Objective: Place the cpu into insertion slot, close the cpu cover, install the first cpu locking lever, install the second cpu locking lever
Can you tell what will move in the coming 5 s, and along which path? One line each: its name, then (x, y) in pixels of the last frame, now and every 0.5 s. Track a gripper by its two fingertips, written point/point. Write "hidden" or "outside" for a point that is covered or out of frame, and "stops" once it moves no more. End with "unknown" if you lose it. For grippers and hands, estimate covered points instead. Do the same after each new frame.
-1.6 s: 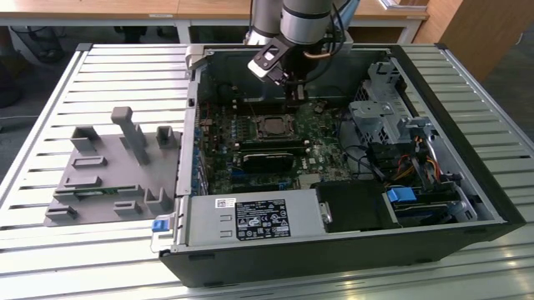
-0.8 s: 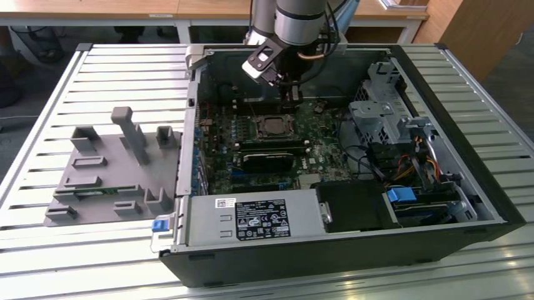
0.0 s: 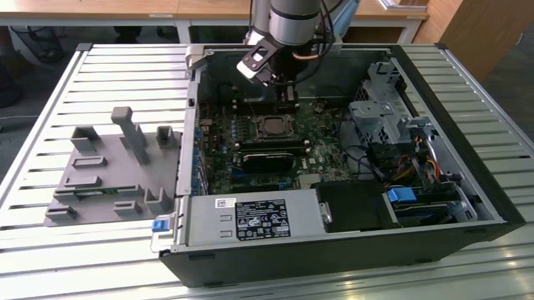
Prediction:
gripper: (281, 115)/(281, 114) (279, 115)/(279, 115) (277, 115)/(277, 115) (276, 115)/(276, 115) (276, 115)/(275, 115) (275, 115)/(275, 114) (276, 114)/(275, 114) (276, 111)/(276, 111) (276, 107)/(276, 106) (277, 101)/(277, 101) (277, 99)/(277, 98)

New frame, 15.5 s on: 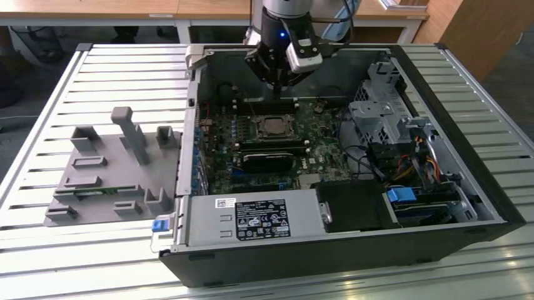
gripper: (277, 100)/(276, 100) (277, 100)/(276, 100) (277, 100)/(276, 100) (277, 99)/(276, 99) (275, 96)/(275, 96) (270, 97)/(269, 97) (268, 99)/(267, 99) (263, 100)/(262, 100) (259, 101)/(258, 101) (254, 101)/(254, 101) (252, 102)/(252, 102)

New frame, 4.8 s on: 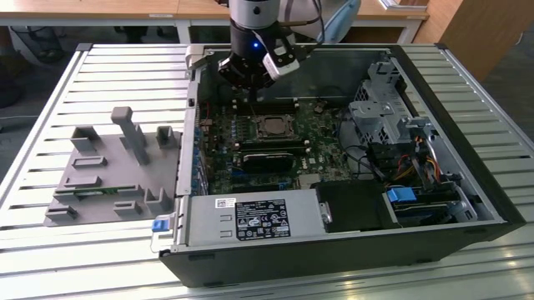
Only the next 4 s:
gripper: (253, 102)/(253, 102) (250, 102)/(249, 102) (247, 103)/(246, 103) stops

